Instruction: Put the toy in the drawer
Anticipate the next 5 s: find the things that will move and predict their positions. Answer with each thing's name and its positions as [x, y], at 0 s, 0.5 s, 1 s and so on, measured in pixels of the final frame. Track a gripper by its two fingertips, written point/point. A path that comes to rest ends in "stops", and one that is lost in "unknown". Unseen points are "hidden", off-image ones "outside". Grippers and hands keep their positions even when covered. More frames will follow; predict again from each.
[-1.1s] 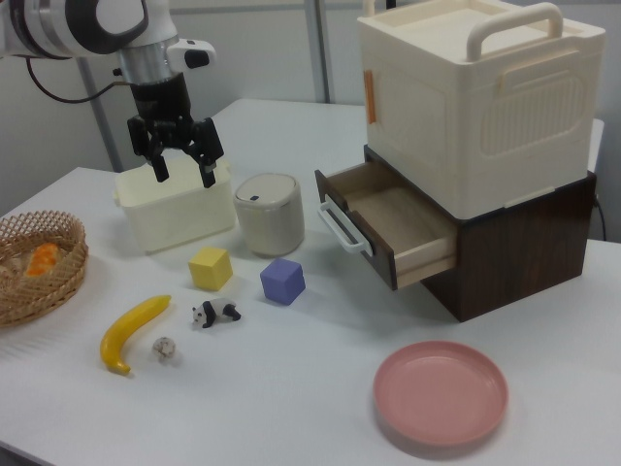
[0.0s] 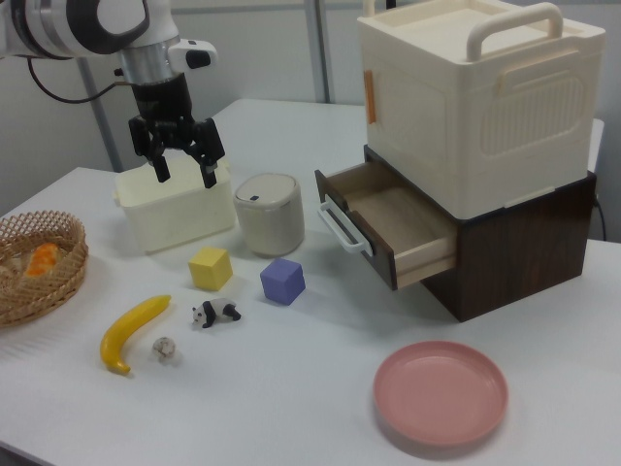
toy panda: [216, 312] [216, 312] [216, 312] [216, 312] [216, 312] [216, 312] [217, 311] [218, 309] [220, 302] [239, 243] [270, 208]
gripper: [211, 186]/[168, 181] [212, 187]/[170, 182] [225, 191]/[183, 185] [231, 210]/[190, 202] [231, 257]/[191, 248] [224, 292]/[190, 281] [226, 311]/[197, 298] [223, 320]/[203, 310] [220, 314]/[207, 308] [229, 255]/[214, 250] [275, 200]/[257, 198]

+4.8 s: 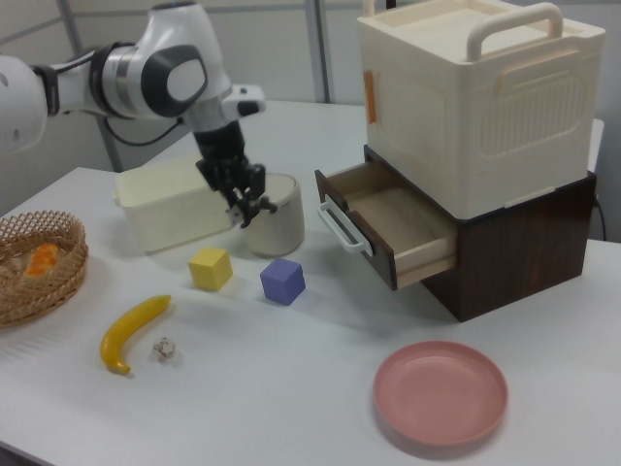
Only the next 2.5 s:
toy panda: [250, 209] [297, 206] [344, 204] [376, 205] [384, 212] [392, 219]
gripper: [255, 216]/[238, 212] [309, 176]/[290, 178] [355, 176]/[336, 181] [368, 176]/[335, 186] [340, 167]/[306, 171] [271, 175]/[232, 174]

